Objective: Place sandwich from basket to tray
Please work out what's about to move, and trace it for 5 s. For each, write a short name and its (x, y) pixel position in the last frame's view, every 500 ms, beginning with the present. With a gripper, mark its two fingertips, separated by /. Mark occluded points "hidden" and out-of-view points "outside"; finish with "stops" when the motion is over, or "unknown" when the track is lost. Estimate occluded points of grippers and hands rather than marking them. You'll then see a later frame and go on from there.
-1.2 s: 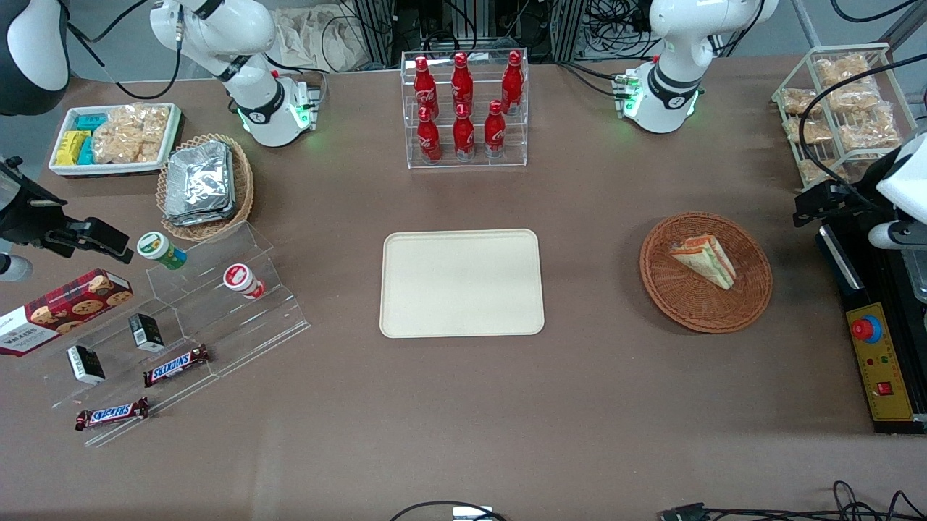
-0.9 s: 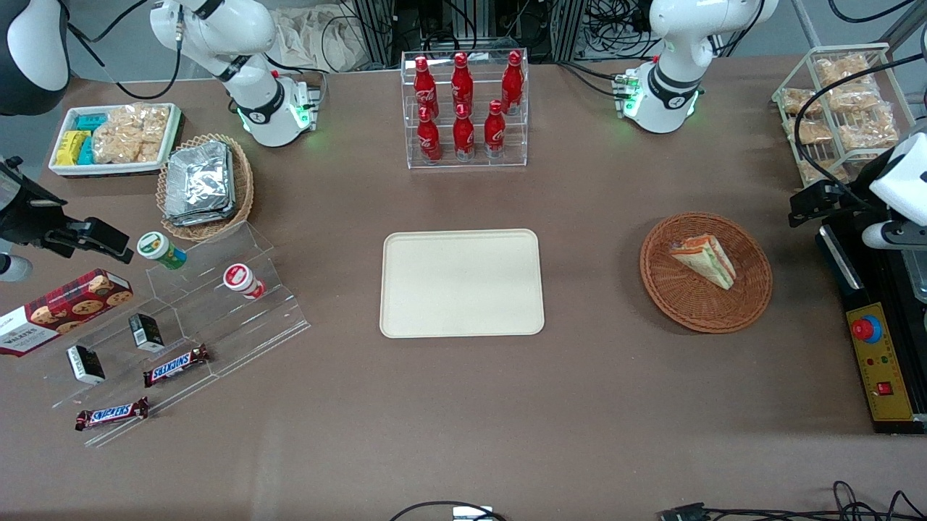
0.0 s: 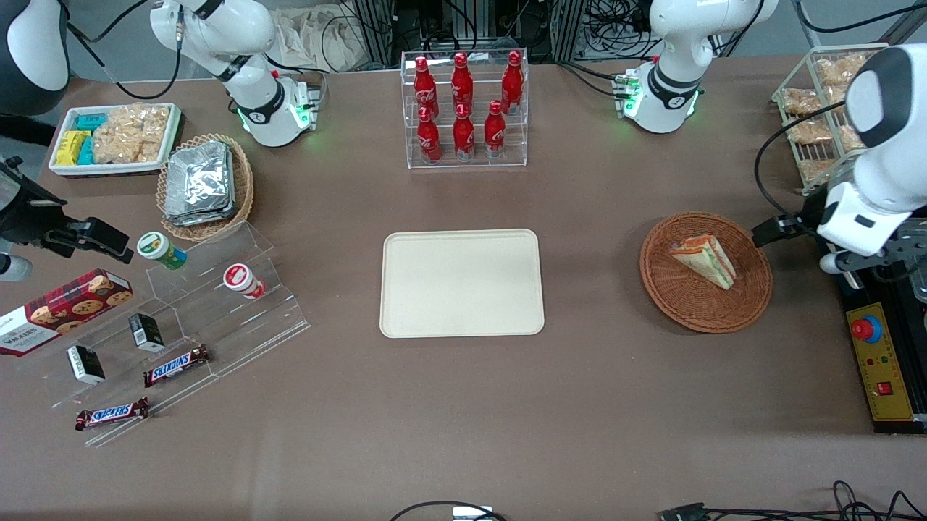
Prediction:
wrapped triangular sandwich: (705, 260) (705, 260) (705, 260) (705, 260) (705, 260) (705, 260) (709, 260) (728, 257) (728, 262) (666, 265) (592, 262)
gripper: (757, 242)/(806, 230) (729, 241)/(768, 223) (714, 250)/(745, 228) (704, 258)/(733, 236) (695, 264)/(722, 242) (691, 265)/(714, 245) (696, 260)/(705, 253) (722, 248)/(730, 245) (731, 250)/(740, 249) (656, 251)/(666, 251) (582, 239)/(591, 241)

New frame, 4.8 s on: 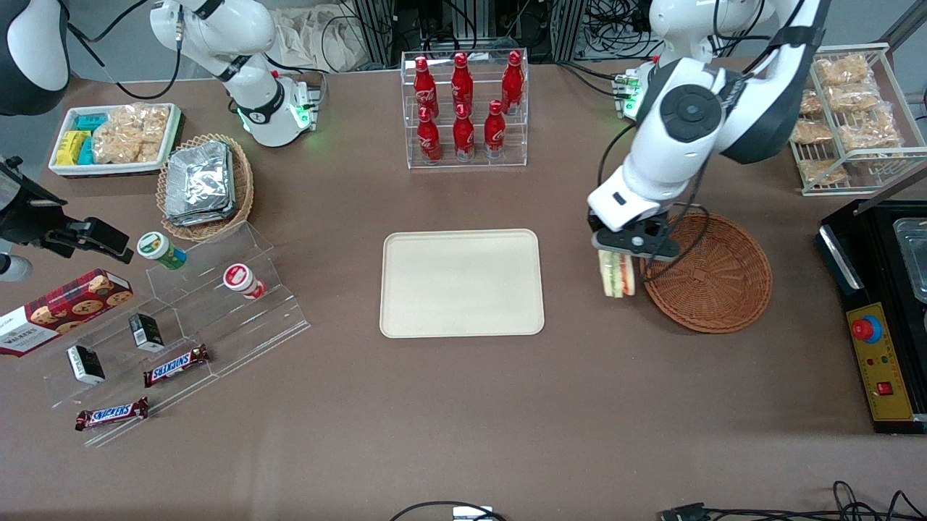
wrapped triangular sandwich: (616, 265) (554, 256) (524, 262) (518, 262) (513, 263) stops
gripper: (610, 243)/(620, 245) (548, 233)/(557, 235) (517, 244)/(524, 245) (509, 250)/(516, 251) (504, 252)/(511, 254) (497, 251)/(516, 254) (488, 256)/(525, 261) (505, 284)/(546, 283) (585, 315)/(630, 302) (646, 327)/(690, 307) (716, 295)/(766, 282)

